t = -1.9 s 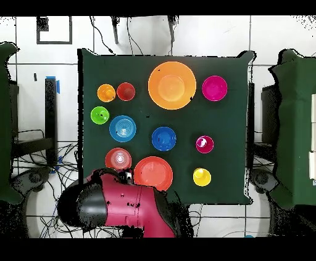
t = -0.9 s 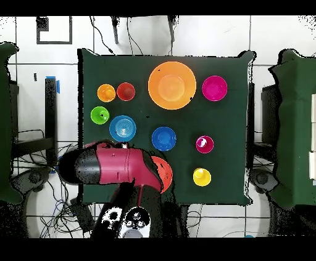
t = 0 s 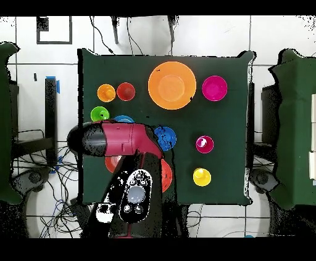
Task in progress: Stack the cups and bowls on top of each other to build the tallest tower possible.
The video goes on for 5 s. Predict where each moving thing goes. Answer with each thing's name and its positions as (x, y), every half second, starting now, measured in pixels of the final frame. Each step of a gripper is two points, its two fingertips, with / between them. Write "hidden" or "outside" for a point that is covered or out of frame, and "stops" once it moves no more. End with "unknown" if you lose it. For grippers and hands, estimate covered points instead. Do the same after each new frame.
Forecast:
gripper: (121, 125)/(131, 125) (128, 121)/(138, 121) (132, 119)/(142, 120) (134, 117)/(144, 118) (134, 113)/(144, 114) (130, 105)/(139, 105) (121, 100)/(131, 100) (121, 100)/(130, 100) (123, 103)/(132, 103) stops

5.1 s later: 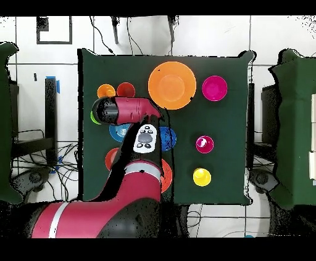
gripper: (124, 103)/(133, 104) (122, 98)/(132, 98) (122, 94)/(132, 94) (125, 88)/(135, 89) (128, 87)/(138, 87) (130, 90)/(139, 90) (131, 95)/(140, 96) (132, 100)/(141, 100) (133, 97)/(133, 97) stops

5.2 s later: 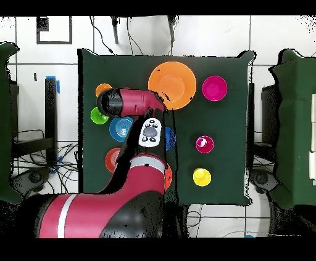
red cup: (125, 96) (127, 90) (131, 86) hidden hidden hidden hidden (153, 85) (161, 85) (163, 85) (160, 87)
gripper: (131, 96)/(131, 96) (134, 89)/(134, 89) (142, 83)/(142, 83) (148, 85)/(148, 85) (150, 85)/(150, 85) (155, 84)/(155, 84) (157, 84)/(157, 84) (162, 85)/(162, 85) (169, 85)/(169, 85) (171, 84)/(171, 84) (167, 86)/(167, 86)

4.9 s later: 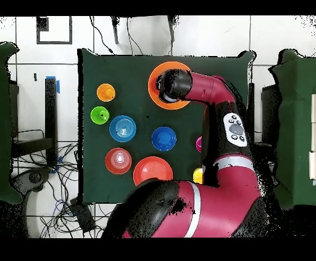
red cup: (161, 86) (160, 91) (166, 93) (166, 90) (169, 87) stops
gripper: (168, 85)/(168, 85) (167, 92)/(167, 92) (172, 92)/(172, 92) (173, 91)/(173, 91) (171, 91)/(176, 92) (169, 91)/(178, 93) (169, 91)/(178, 93) (170, 89)/(179, 91) (170, 85)/(179, 87) (166, 84)/(175, 86) (153, 83)/(163, 84)

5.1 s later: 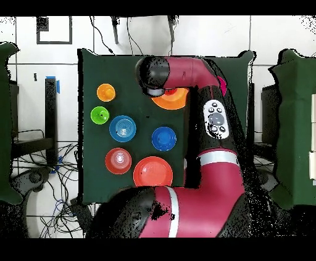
gripper: (153, 83)/(162, 84) (139, 84)/(149, 84) (134, 90)/(143, 89) (137, 102)/(147, 102) (142, 116)/(152, 115) (147, 129)/(156, 128) (152, 132)/(161, 132) stops

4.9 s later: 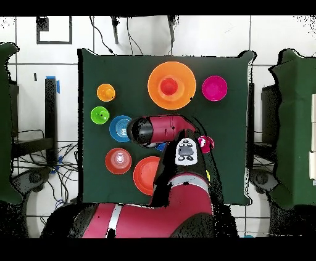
gripper: (153, 131)/(162, 131) (152, 132)/(161, 131) (151, 131)/(160, 131) (150, 130)/(159, 129) (148, 124)/(157, 124) (142, 121)/(152, 121) (139, 119)/(149, 120) (138, 119)/(147, 120) (134, 118)/(143, 119) (132, 119)/(141, 120) (132, 124)/(141, 124)

